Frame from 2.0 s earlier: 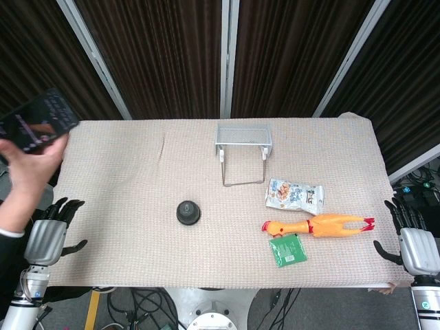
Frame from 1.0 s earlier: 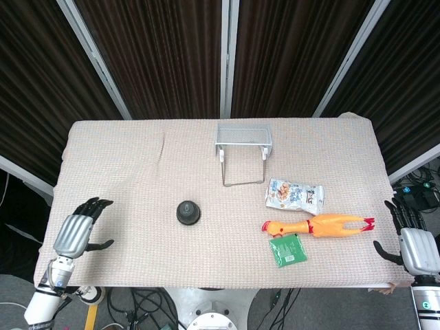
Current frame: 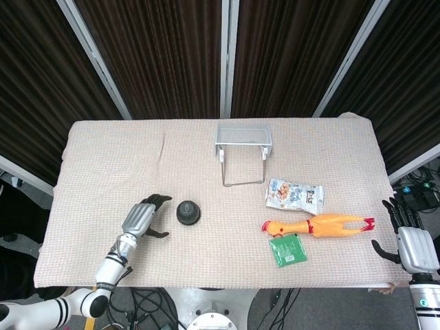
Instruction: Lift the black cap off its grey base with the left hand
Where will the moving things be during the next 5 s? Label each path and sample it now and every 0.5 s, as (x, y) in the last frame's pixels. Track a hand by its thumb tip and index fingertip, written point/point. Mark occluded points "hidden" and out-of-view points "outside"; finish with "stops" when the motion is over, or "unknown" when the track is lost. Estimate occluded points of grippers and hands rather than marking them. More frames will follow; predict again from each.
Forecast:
black cap: (188, 211) (188, 211) (188, 211) (188, 211) (188, 211) (188, 211) (188, 208) (177, 175) (168, 187) (171, 160) (167, 195)
round grey base with dice: (188, 214) (188, 214) (188, 214) (188, 214) (188, 214) (189, 214) (188, 210) (178, 177) (169, 190) (172, 161) (168, 197)
left robot hand: (168, 234)/(171, 198) (177, 231)/(182, 196) (183, 230)/(190, 196) (186, 229)/(193, 195) (189, 229)/(196, 196) (190, 227)/(197, 197) (190, 223)/(196, 195) (180, 192)/(185, 164) (169, 203)/(175, 178) (176, 177)/(179, 147) (169, 210)/(175, 185)

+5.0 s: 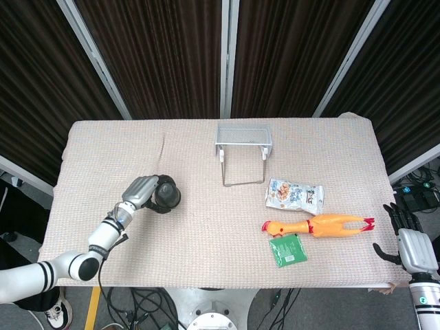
black cap: (167, 195) (208, 219) (148, 157) (177, 181) (177, 186) (193, 206) (171, 194) (171, 202) (177, 204) stops
round grey base with dice: (168, 197) (209, 221) (150, 160) (179, 183) (178, 188) (195, 208) (172, 195) (172, 204) (177, 206) stops
left robot hand: (169, 210)/(175, 185) (206, 237)/(219, 208) (153, 173)/(153, 146) (179, 197)/(185, 170) (178, 202)/(185, 175) (193, 222)/(202, 194) (173, 209)/(178, 182) (173, 217)/(179, 191) (177, 220)/(184, 190) (177, 221)/(183, 186) (174, 219)/(182, 185)
right robot hand: (374, 244)/(384, 205) (374, 244)/(384, 206) (372, 245)/(381, 207) (375, 245)/(385, 206) (375, 245)/(386, 206) (375, 245)/(386, 207) (374, 241)/(385, 202) (375, 234)/(383, 194) (371, 232)/(379, 192) stops

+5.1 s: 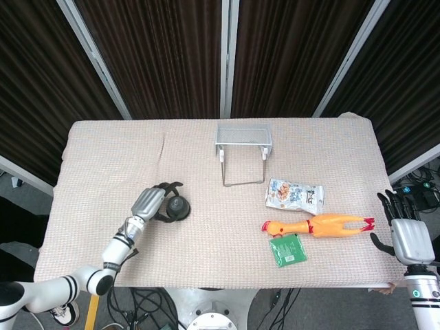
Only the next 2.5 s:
black cap: (178, 206) (178, 203) (159, 185) (140, 184) stops
left robot hand: (173, 219)/(182, 184) (172, 217)/(183, 181) (156, 198)/(160, 164) (135, 195)/(135, 159) (108, 214)/(105, 176) (86, 230)/(80, 190)

